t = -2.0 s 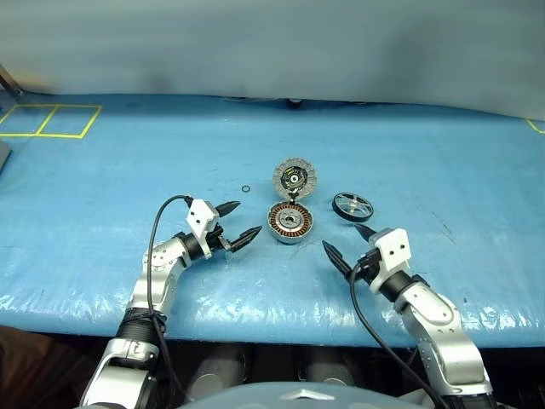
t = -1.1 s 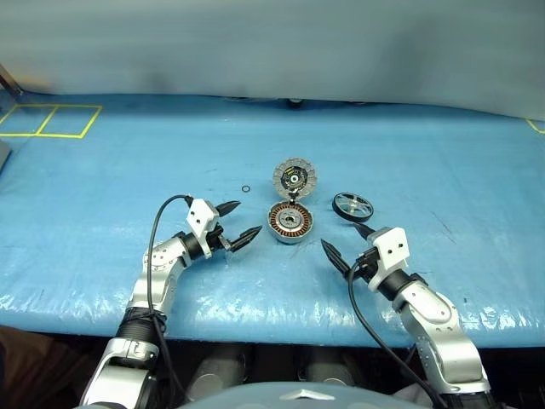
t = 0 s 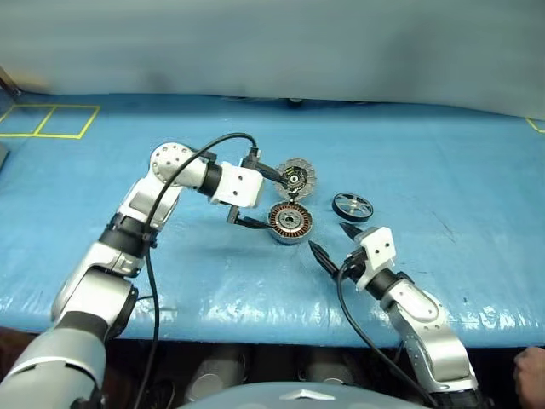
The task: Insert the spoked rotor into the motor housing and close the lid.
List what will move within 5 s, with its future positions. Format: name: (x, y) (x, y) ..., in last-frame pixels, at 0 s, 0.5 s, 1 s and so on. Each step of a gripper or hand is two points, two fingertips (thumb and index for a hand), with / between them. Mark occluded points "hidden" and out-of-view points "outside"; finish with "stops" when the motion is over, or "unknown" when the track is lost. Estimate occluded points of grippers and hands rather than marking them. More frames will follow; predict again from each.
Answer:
motor housing with copper coils: (290, 222) (290, 222) (290, 222) (285, 222) (287, 221) (289, 221) (287, 220) (287, 221) (288, 221) (282, 227) (270, 239)
round grey lid with circuit board: (295, 179) (295, 179) (294, 179) (290, 178) (291, 177) (294, 176) (292, 176) (292, 177) (292, 178) (286, 182) (272, 193)
left gripper: (288, 181)/(272, 227) (298, 203)/(260, 228) (305, 204)/(262, 225) (302, 205)/(256, 221) (290, 217)/(244, 230) (294, 222)/(246, 233) (303, 217)/(256, 230) (304, 220)/(257, 233) (305, 224)/(258, 236) (297, 229)/(261, 240) (285, 239)/(247, 252)
right gripper: (308, 241)/(339, 222) (318, 239)/(350, 222) (322, 237)/(356, 222) (324, 236)/(359, 221) (322, 240)/(355, 224) (320, 242)/(353, 225) (322, 245)/(353, 228) (321, 245)/(353, 229) (320, 246)/(352, 230) (317, 244)/(348, 227) (313, 242)/(345, 224)
human hand: (517, 375)/(516, 359) (514, 388)/(514, 369) (518, 400)/(518, 384) (513, 392)/(513, 373) (521, 396)/(519, 378) (522, 402)/(518, 387) (519, 397)/(516, 380) (527, 391)/(524, 374) (534, 384)/(532, 368) stops

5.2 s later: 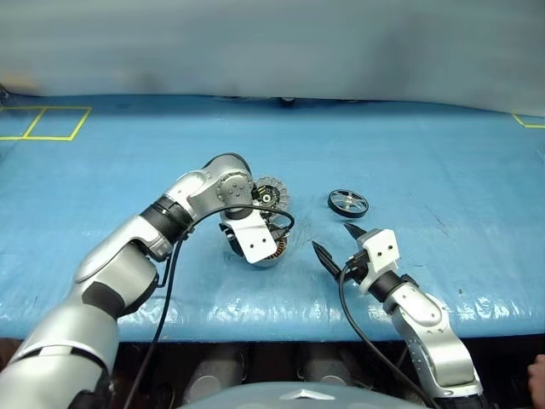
motor housing with copper coils: (265, 245) (268, 249) (272, 251) stops
small black ring: hidden hidden (241, 188) (241, 188) (244, 188) (244, 188) (244, 188) (244, 188) hidden hidden (309, 222)
left gripper: (280, 243)/(242, 256) (274, 241)/(237, 264) (266, 237)/(230, 271) (248, 206)/(246, 241) (225, 206)/(244, 233) (219, 189)/(245, 209) (226, 186)/(254, 205) (236, 181)/(258, 208) (240, 177)/(259, 206) (232, 181)/(255, 204) (232, 186)/(254, 210)
right gripper: (312, 241)/(343, 223) (310, 240)/(341, 222) (309, 240)/(340, 222) (320, 248)/(352, 233) (322, 247)/(355, 233) (326, 248)/(360, 236) (331, 245)/(365, 234) stops
human hand: (531, 384)/(529, 369) (530, 387)/(527, 371) (528, 388)/(525, 372) (525, 393)/(522, 377) (520, 388)/(517, 372) (516, 347)/(512, 331) (474, 248)/(463, 237) (248, 167)/(240, 168) (244, 188)/(235, 179) (300, 186)/(283, 185) (334, 185)/(312, 188)

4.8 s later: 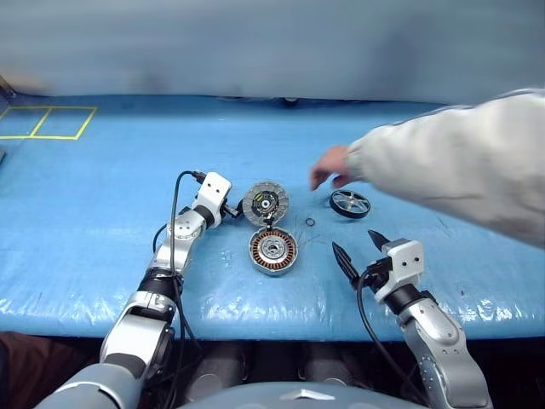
round grey lid with circuit board: (266, 204) (263, 213) (254, 215) (256, 214) stops
left gripper: (227, 184)/(253, 202) (234, 192)/(252, 221) (226, 213)/(242, 243) (238, 230)/(251, 261) (239, 204)/(254, 234) (240, 197)/(255, 229) (245, 217)/(257, 250) (251, 238)/(260, 271) (248, 237)/(257, 270) (235, 232)/(247, 263) (232, 237)/(244, 268)
right gripper: (332, 241)/(368, 230) (329, 243)/(362, 231) (324, 241)/(357, 228) (324, 243)/(356, 230) (324, 247)/(356, 234) (323, 249)/(356, 236) (323, 248)/(355, 236) (323, 248)/(355, 235) (318, 255)/(349, 238) (307, 250)/(333, 225) (303, 235)/(329, 216)

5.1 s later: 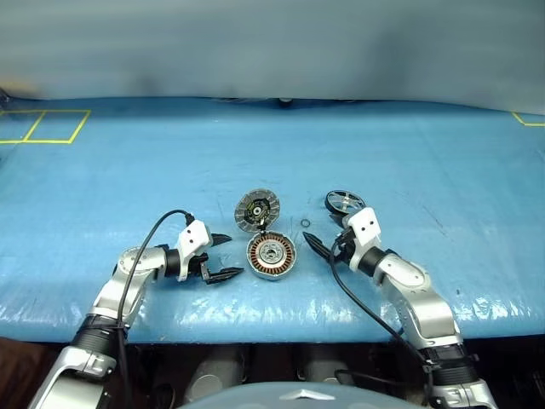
small black ring: (305, 223) (305, 223) (306, 223) (305, 231) (284, 233) (271, 245) (270, 249) stops
right gripper: (302, 232)/(329, 215) (291, 231)/(316, 218) (304, 222)/(307, 217) (302, 233)/(307, 227) (279, 237)/(287, 229) (267, 250)/(274, 242) (266, 252)/(273, 245) (265, 254)/(272, 247) (264, 255)/(272, 246) stops

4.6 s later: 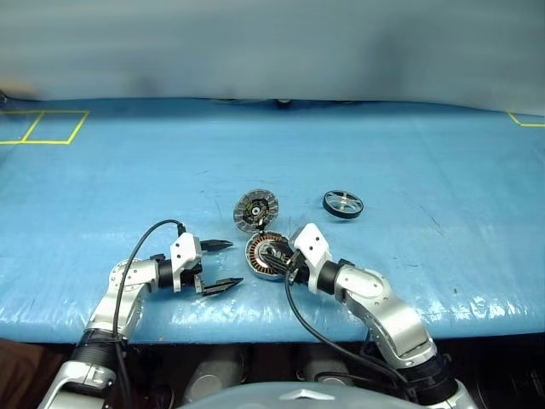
right gripper: (261, 254)/(270, 243) (262, 250)/(268, 245) (264, 250)/(268, 246) (266, 250)/(269, 246) (265, 245)/(268, 240) (263, 241)/(266, 237) (266, 252)/(270, 247) (264, 245)/(267, 240) (260, 244)/(263, 240) (261, 251)/(265, 246) (265, 250)/(268, 246)

